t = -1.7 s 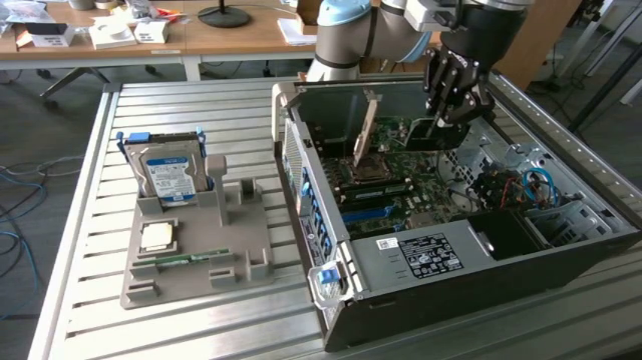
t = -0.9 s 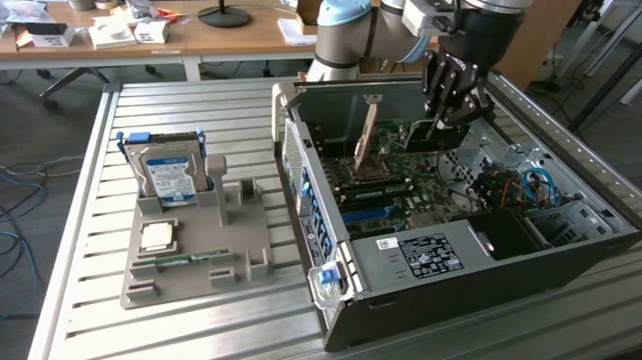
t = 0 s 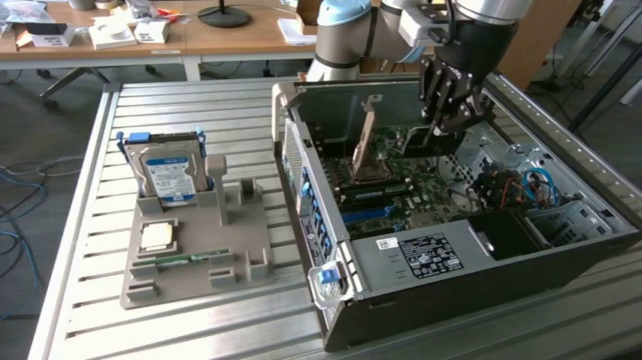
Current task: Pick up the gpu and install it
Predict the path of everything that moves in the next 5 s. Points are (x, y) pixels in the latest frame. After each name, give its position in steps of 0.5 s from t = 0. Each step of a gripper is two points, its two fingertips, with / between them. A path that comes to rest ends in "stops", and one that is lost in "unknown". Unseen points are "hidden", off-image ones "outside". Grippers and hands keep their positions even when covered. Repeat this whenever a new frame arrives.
graphics card with metal bracket: (408, 141) (407, 144) (405, 146) (404, 148) (402, 151) (402, 153) (401, 156) (400, 158) (400, 161) stops
robot gripper: (427, 142)/(426, 136) (426, 144)/(425, 138) (425, 147)/(424, 141) (424, 149)/(423, 143) (422, 152)/(421, 146) (421, 154)/(420, 149) (420, 157)/(419, 151) (419, 160)/(418, 154) (418, 162)/(417, 156) (417, 165)/(416, 159) (416, 167)/(415, 161)

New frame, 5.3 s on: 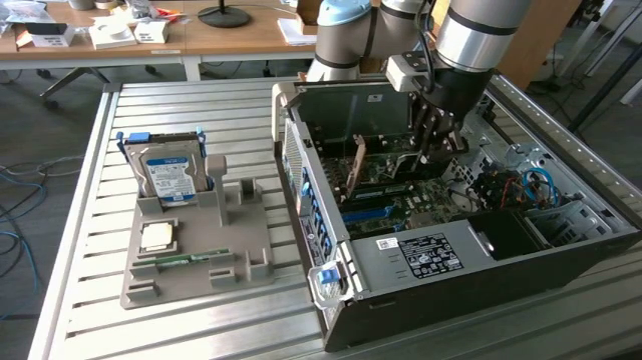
graphics card with metal bracket: (398, 167) (398, 169) (397, 171) (397, 173) (396, 174) (396, 176) (395, 176) (394, 178) (392, 178) stops
robot gripper: (415, 169)/(414, 163) (415, 171)/(414, 165) (414, 173)/(413, 167) (413, 175)/(412, 169) (412, 176)/(411, 170) (412, 177)/(411, 171) (411, 178)/(410, 172) (410, 179)/(409, 173) (408, 179)/(407, 173) stops

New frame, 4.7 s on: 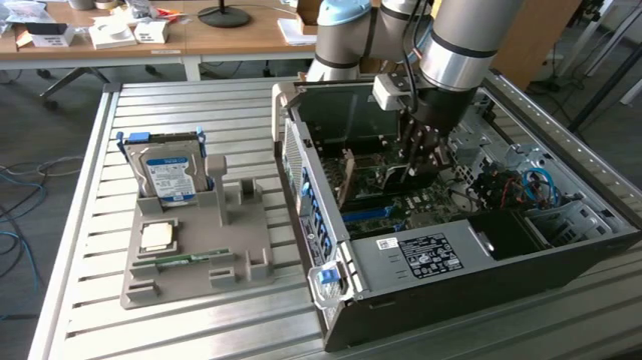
graphics card with metal bracket: (387, 179) (387, 180) (386, 180) (386, 181) (385, 182) (384, 182) (382, 183) (381, 185) (379, 187) stops
robot gripper: (404, 180)/(403, 174) (404, 181)/(403, 175) (403, 181)/(402, 175) (402, 182)/(401, 176) (402, 183)/(400, 177) (400, 183)/(399, 177) (398, 184)/(397, 178) (397, 186)/(396, 180) (395, 188)/(394, 182) stops

